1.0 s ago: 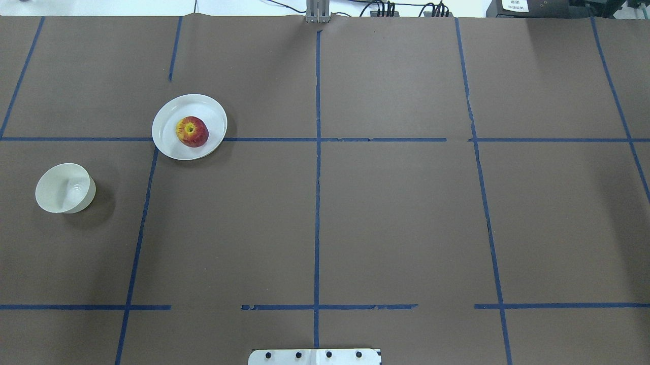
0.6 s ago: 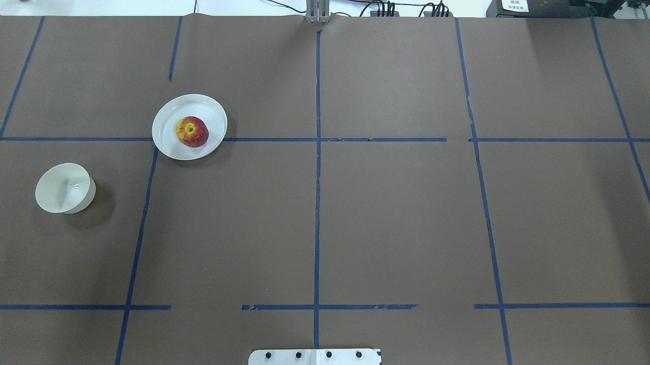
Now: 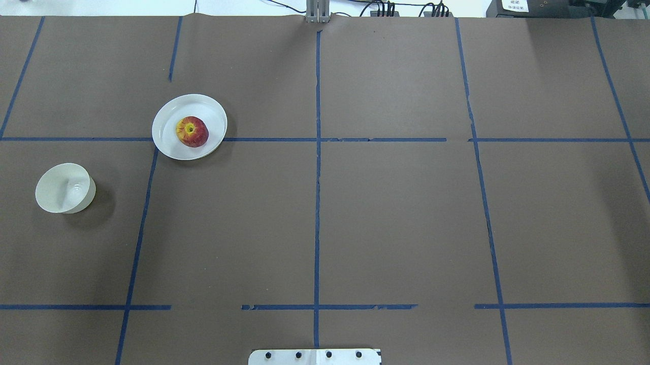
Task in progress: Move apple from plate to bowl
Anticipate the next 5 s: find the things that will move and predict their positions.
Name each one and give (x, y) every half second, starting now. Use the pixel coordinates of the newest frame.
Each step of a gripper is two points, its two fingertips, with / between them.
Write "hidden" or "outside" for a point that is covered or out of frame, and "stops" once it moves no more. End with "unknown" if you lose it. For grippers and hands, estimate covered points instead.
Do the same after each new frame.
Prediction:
red and yellow apple: (192, 132) (192, 132) (192, 132) (192, 132) (192, 132) (192, 132) (192, 132) (178, 124) (135, 118) (76, 143) (42, 163)
robot's left gripper: outside outside (50, 91)/(92, 95) (139, 118)/(177, 117) (171, 127)/(206, 124) (175, 130)/(209, 127) (178, 137)/(211, 134) (176, 131)/(203, 128) (121, 115)/(151, 115) (46, 148)/(78, 152) (31, 162)/(62, 164)

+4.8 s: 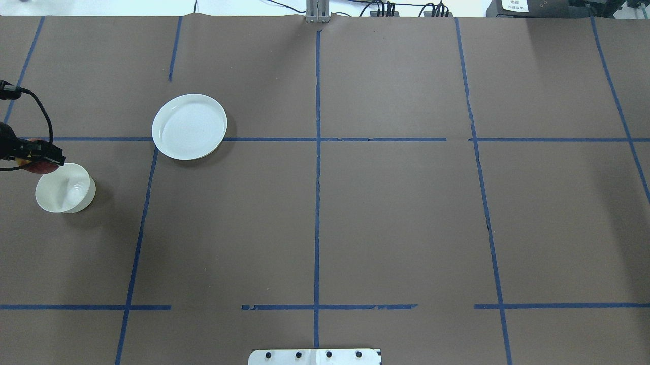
red and yellow apple: (39, 159) (49, 170) (59, 181) (66, 188) stops
robot's left gripper: (31, 160)/(63, 162) (40, 173)/(70, 173) (49, 186)/(78, 186) (46, 187)/(81, 188) (42, 184)/(79, 187) outside/(23, 164) outside outside outside stops

